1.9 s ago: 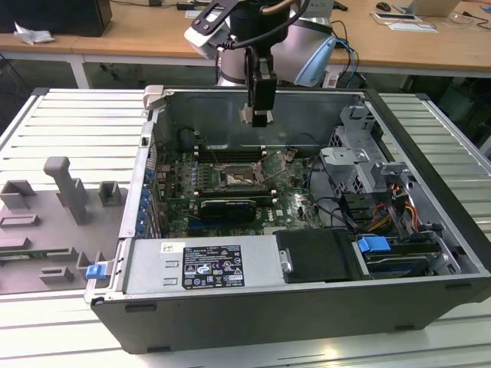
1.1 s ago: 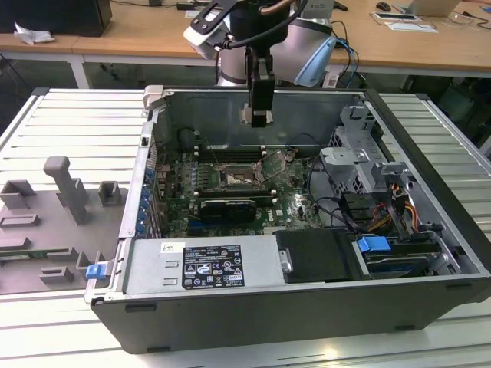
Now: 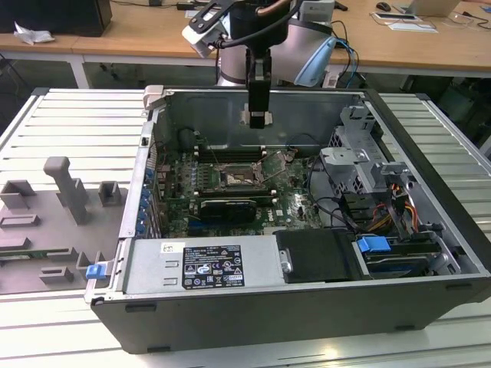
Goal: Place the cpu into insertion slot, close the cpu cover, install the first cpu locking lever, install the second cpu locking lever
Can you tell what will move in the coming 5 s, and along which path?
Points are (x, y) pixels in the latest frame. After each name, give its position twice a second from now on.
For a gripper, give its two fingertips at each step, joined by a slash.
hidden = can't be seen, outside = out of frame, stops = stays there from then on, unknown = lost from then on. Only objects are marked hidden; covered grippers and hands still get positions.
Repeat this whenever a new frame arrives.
silver CPU chip: (256, 118) (256, 119) (256, 120) (256, 122) (256, 123) (255, 126) (254, 131) (253, 136) (252, 139) (252, 142) (251, 144)
gripper: (257, 129)/(257, 113) (256, 130)/(257, 114) (256, 131)/(257, 115) (258, 133)/(255, 117) (258, 134)/(254, 118) (257, 138)/(253, 122) (256, 141)/(252, 125) (255, 146)/(252, 130) (255, 150)/(252, 133) (254, 154)/(251, 137) (254, 155)/(251, 139)

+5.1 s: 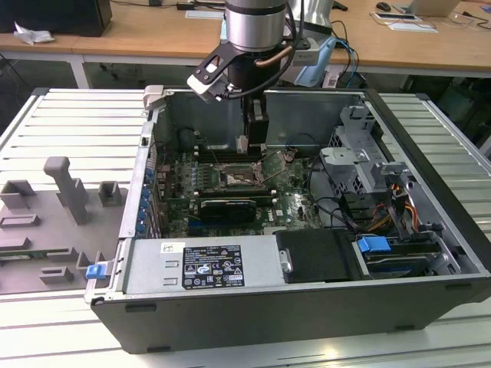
silver CPU chip: (251, 145) (250, 146) (249, 146) (249, 148) (249, 149) (249, 150) (248, 151) (248, 153) (247, 156) (247, 159) (244, 161)
gripper: (253, 155)/(251, 139) (252, 157)/(249, 141) (252, 157)/(248, 141) (252, 158)/(248, 142) (252, 159)/(248, 143) (252, 160)/(248, 144) (252, 161)/(248, 145) (251, 163)/(247, 147) (251, 167)/(247, 151) (250, 170)/(246, 154) (246, 172)/(243, 156)

